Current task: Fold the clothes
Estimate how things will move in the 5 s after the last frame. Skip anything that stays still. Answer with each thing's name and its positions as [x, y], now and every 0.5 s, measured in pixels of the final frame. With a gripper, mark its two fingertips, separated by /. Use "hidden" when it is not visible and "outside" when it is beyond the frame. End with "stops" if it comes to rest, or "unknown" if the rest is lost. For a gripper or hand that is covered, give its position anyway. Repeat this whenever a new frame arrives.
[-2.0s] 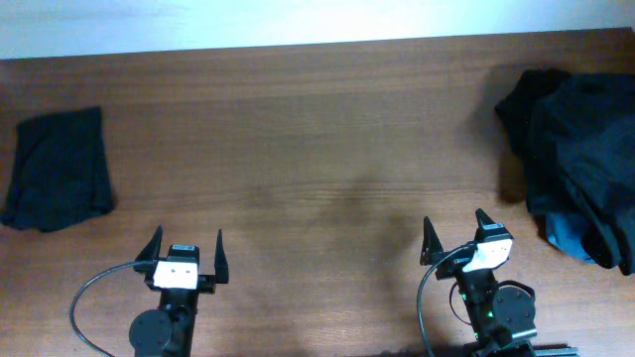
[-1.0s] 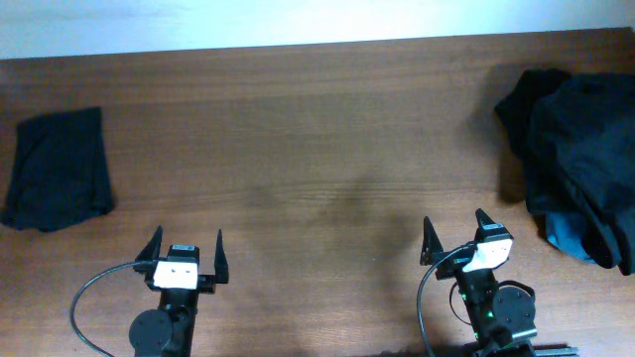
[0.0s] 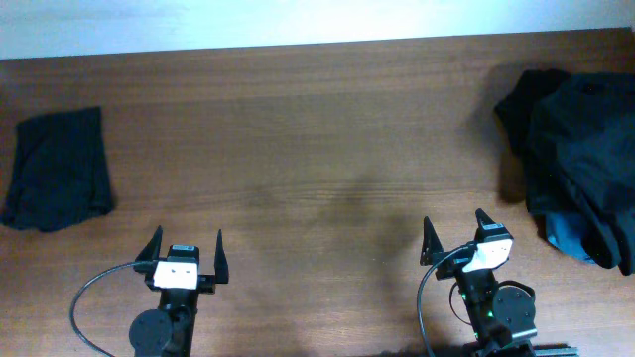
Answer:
robot's right gripper: [428, 216]/[478, 209] [428, 216]/[478, 209] [427, 218]/[476, 211] [476, 183]/[539, 185] [551, 77]/[627, 97] [591, 97]/outside [563, 97]/[627, 105] [603, 64]/outside outside outside outside

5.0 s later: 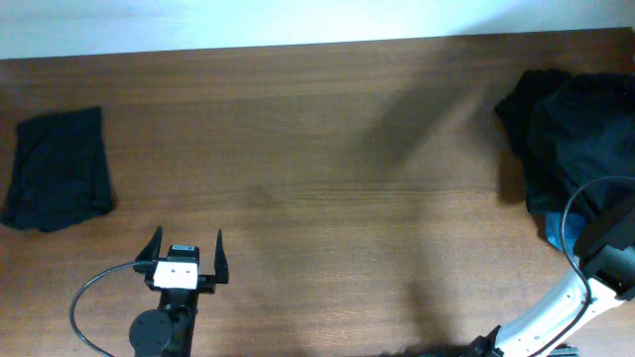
robot's right gripper: outside [602, 108]/outside [596, 99]/outside [620, 88]/outside outside [599, 75]/outside [590, 74]/outside [593, 83]/outside [609, 93]/outside [608, 93]/outside [627, 95]/[628, 96]

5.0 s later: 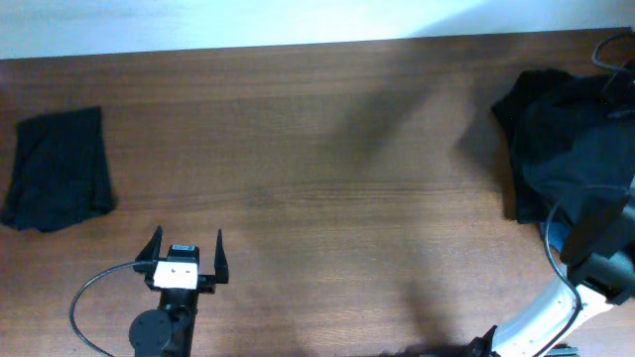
black drawstring pants: [577, 154] [570, 130] [538, 121] [469, 137] [401, 153] [351, 171] [333, 184] stops
robot's left gripper: [159, 228]/[215, 230] [159, 228]/[215, 230] [159, 228]/[214, 230] [159, 228]/[215, 230] [159, 228]/[214, 230] [159, 228]/[214, 230] [159, 228]/[214, 230] [159, 228]/[215, 230] [167, 225]/[222, 231] [161, 216]/[220, 226] [151, 180]/[210, 183]
robot's right gripper: [627, 95]/[628, 96] outside outside [336, 36]/[337, 35] [242, 92]/[243, 91] [201, 118]/[209, 108] [204, 130]/[237, 89] [378, 96]/[430, 84] [495, 108]/[549, 122] [478, 139]/[505, 144] [451, 140]/[479, 143]

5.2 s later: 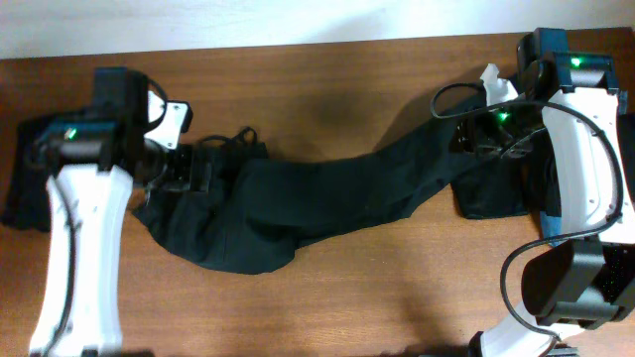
black drawstring pants: [333, 184] [333, 184] [333, 184] [333, 184] [315, 180] [302, 178] [292, 176] stops
robot's left gripper: [157, 173]/[211, 176] [174, 173]/[206, 181] [179, 170]/[210, 178] [191, 179]/[204, 183] [167, 166]/[167, 166] [131, 153]/[131, 153] [142, 149]/[150, 149] [122, 131]/[165, 127] [191, 133]/[192, 133] [185, 136]/[187, 136] [172, 134]/[179, 134]
robot's right gripper: [450, 146]/[478, 149] [450, 147]/[479, 150] [450, 147]/[480, 150] [450, 151]/[480, 155] [451, 153]/[481, 156] [459, 139]/[491, 141] [475, 159]/[510, 163] [484, 151]/[500, 154] [494, 150]/[494, 150] [447, 175]/[447, 175] [441, 193]/[441, 193]

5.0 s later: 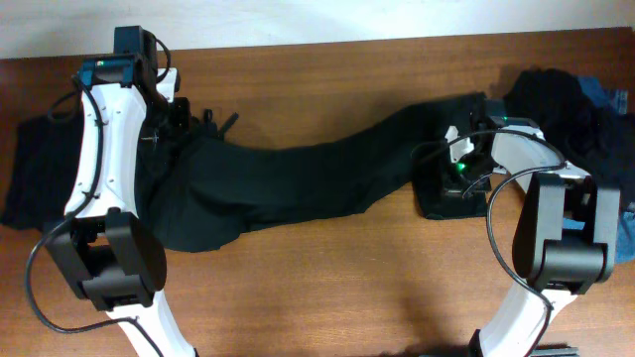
robot's left gripper: [172, 134]/[179, 134] [170, 134]/[178, 134] [170, 133]/[177, 133] [145, 127]/[184, 122] [145, 121]/[184, 116] [155, 131]/[193, 125] [174, 130]/[174, 130] [153, 134]/[181, 129] [134, 140]/[165, 132] [154, 143]/[154, 143] [147, 149]/[148, 149]
robot's right gripper: [441, 193]/[441, 193] [471, 170]/[471, 170] [495, 157]/[495, 157] [498, 108]/[520, 110] [425, 91]/[460, 96] [389, 106]/[427, 109] [415, 117]/[416, 117] [427, 93]/[427, 93] [427, 94]/[427, 94] [430, 105]/[430, 105] [446, 128]/[447, 128]

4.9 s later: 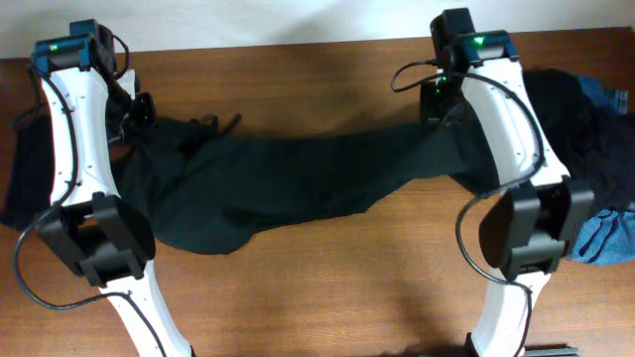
black drawstring pants: [293, 177] [293, 184] [306, 200] [316, 218] stops
robot's left gripper: [147, 144]/[147, 144] [148, 141]/[149, 141] [170, 177]/[170, 177] [181, 223]/[182, 223] [183, 249]/[193, 246] [174, 265]/[201, 258] [161, 207]/[190, 197] [191, 193]/[216, 184] [197, 178]/[217, 171] [194, 172]/[216, 166] [207, 171]/[207, 171]
robot's right gripper: [442, 120]/[443, 120] [454, 151]/[454, 151] [465, 147]/[465, 147] [458, 188]/[458, 188] [457, 231]/[457, 231] [444, 213]/[481, 218] [436, 154]/[488, 162] [438, 136]/[487, 143] [428, 144]/[464, 146] [425, 149]/[458, 151] [431, 149]/[451, 151]

